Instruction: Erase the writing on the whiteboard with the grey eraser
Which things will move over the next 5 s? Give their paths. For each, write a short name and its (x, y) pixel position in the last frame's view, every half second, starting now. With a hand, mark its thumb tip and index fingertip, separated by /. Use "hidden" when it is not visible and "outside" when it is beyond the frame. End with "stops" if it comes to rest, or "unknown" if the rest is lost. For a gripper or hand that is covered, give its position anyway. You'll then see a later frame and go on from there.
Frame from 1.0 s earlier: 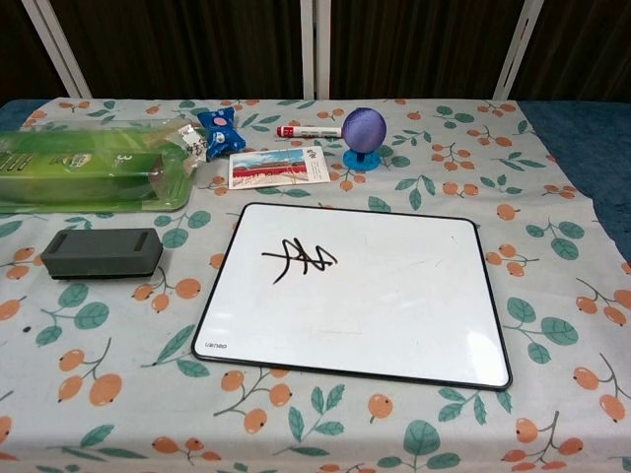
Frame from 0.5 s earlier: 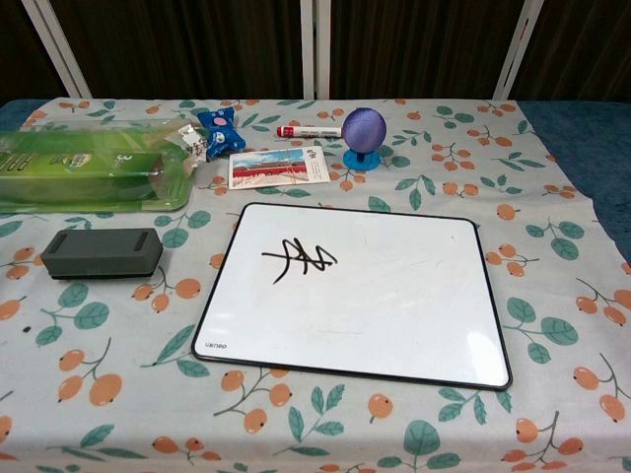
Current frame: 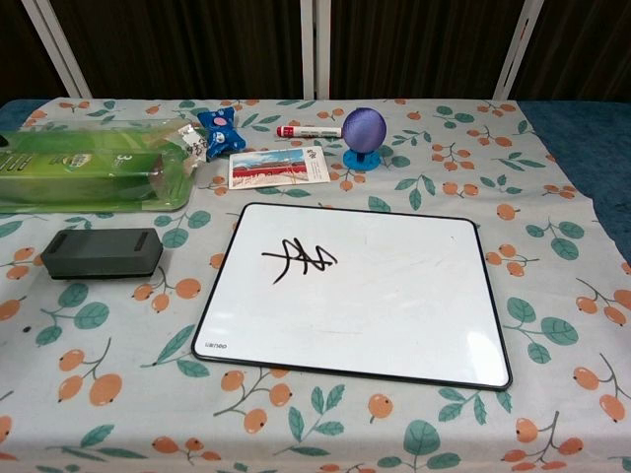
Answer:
grey eraser: (103, 253) (103, 253) (103, 253) (104, 253) (104, 251) (102, 251) (112, 231) (196, 237) (260, 264) (280, 263) (279, 233)
robot hand: (0, 227)/(7, 144) (66, 262)/(106, 185) (80, 272)/(133, 211) (86, 275)/(130, 229) (87, 273)/(128, 230) (84, 274)/(124, 231) (90, 258)/(133, 207) (174, 261)/(219, 214) (248, 287)/(284, 244) (273, 284)/(303, 243) (275, 252)/(301, 215)

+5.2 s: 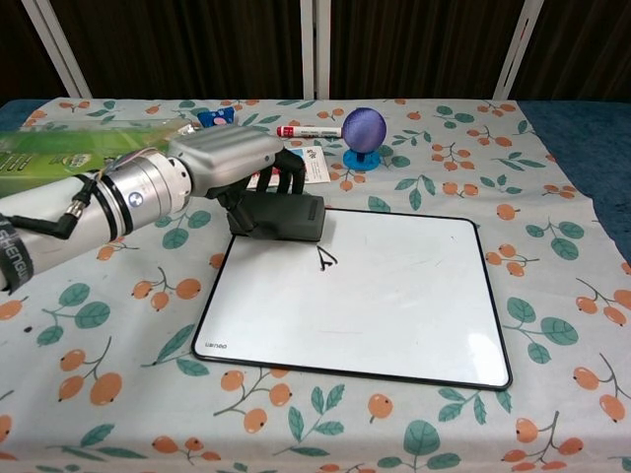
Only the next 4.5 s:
grey eraser: (276, 216) (301, 236) (308, 268) (314, 259) (315, 234) (305, 223) (297, 269) (149, 209) (63, 226) (62, 245)
robot hand: (273, 234)/(297, 199) (298, 256)/(323, 218) (302, 290)/(332, 248) (309, 280)/(337, 239) (312, 254)/(336, 215) (304, 242)/(325, 204) (294, 292)/(320, 246) (134, 232)/(169, 187) (37, 249)/(85, 204) (48, 274)/(106, 188)

